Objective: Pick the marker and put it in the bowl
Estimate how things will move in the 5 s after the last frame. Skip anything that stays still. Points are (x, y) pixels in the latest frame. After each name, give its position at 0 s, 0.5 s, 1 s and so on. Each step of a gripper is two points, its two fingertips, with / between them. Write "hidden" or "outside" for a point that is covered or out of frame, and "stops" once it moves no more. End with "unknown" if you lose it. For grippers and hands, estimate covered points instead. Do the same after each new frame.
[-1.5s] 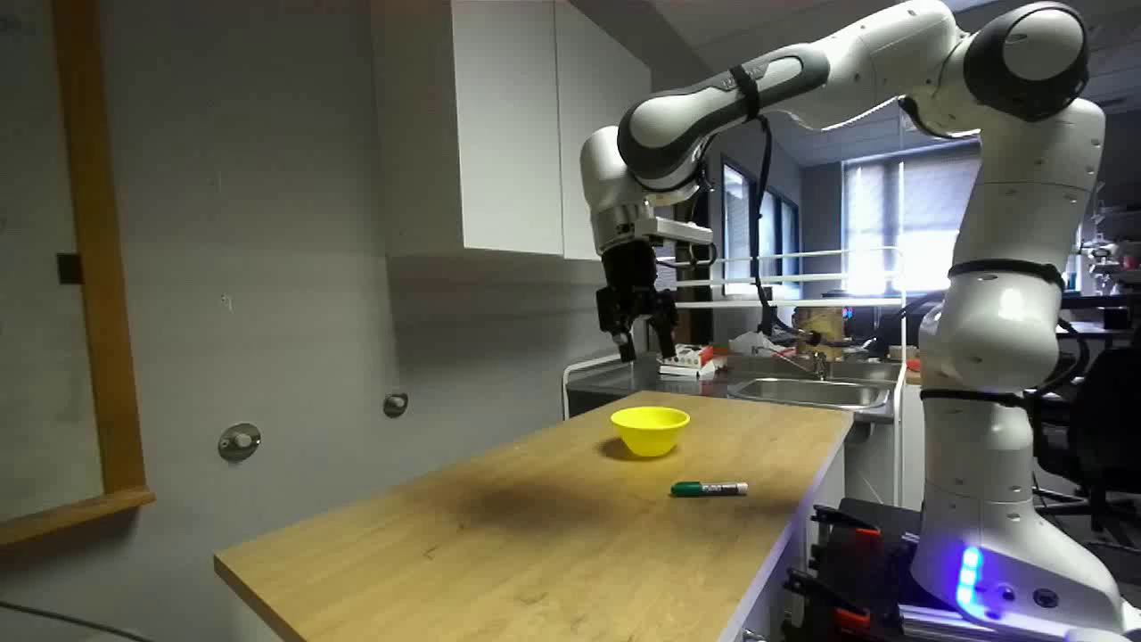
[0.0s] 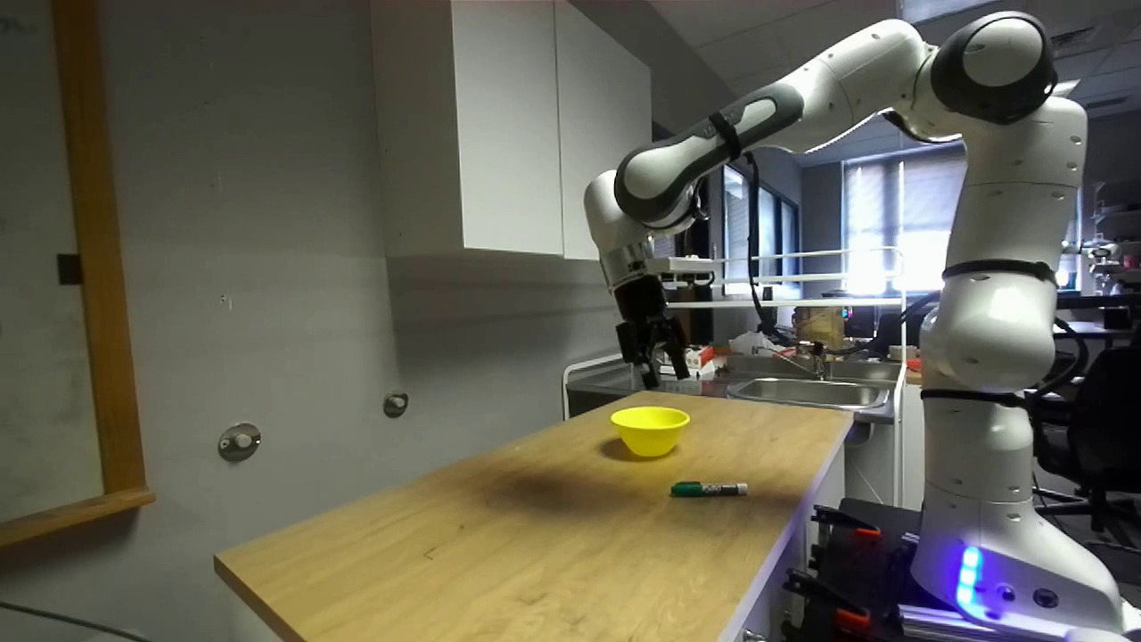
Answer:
gripper: (682, 377)/(654, 387) (705, 419)/(688, 436) (691, 461)/(673, 479) (697, 480)/(678, 497) (703, 477)/(684, 493) (702, 463)/(685, 479) (704, 466)/(687, 482) (708, 474)/(692, 490) (711, 482)/(697, 498) (704, 488)/(700, 493) (701, 481)/(696, 486)

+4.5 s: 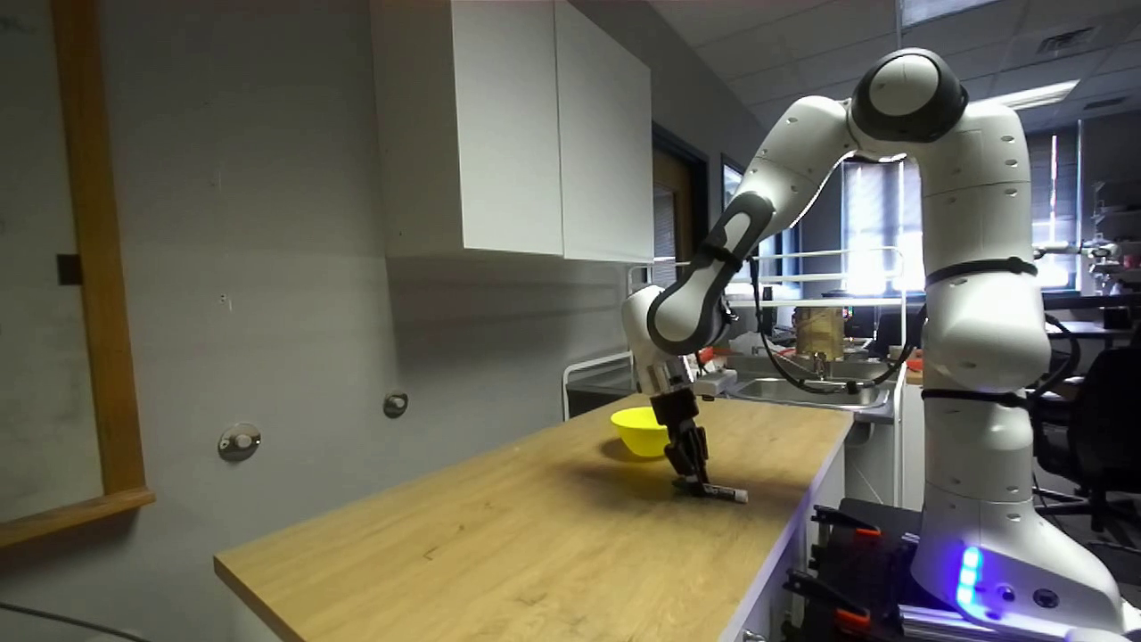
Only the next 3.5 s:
green-capped marker: (710, 489) (705, 479) (667, 414) (632, 353) (629, 349) (630, 376) (640, 405) (644, 419)
gripper: (704, 487)/(700, 492) (700, 479)/(695, 484) (662, 410)/(654, 413) (627, 342)/(617, 344) (631, 339)/(622, 342) (633, 374)/(624, 377) (647, 401)/(639, 405) (659, 398)/(639, 407)

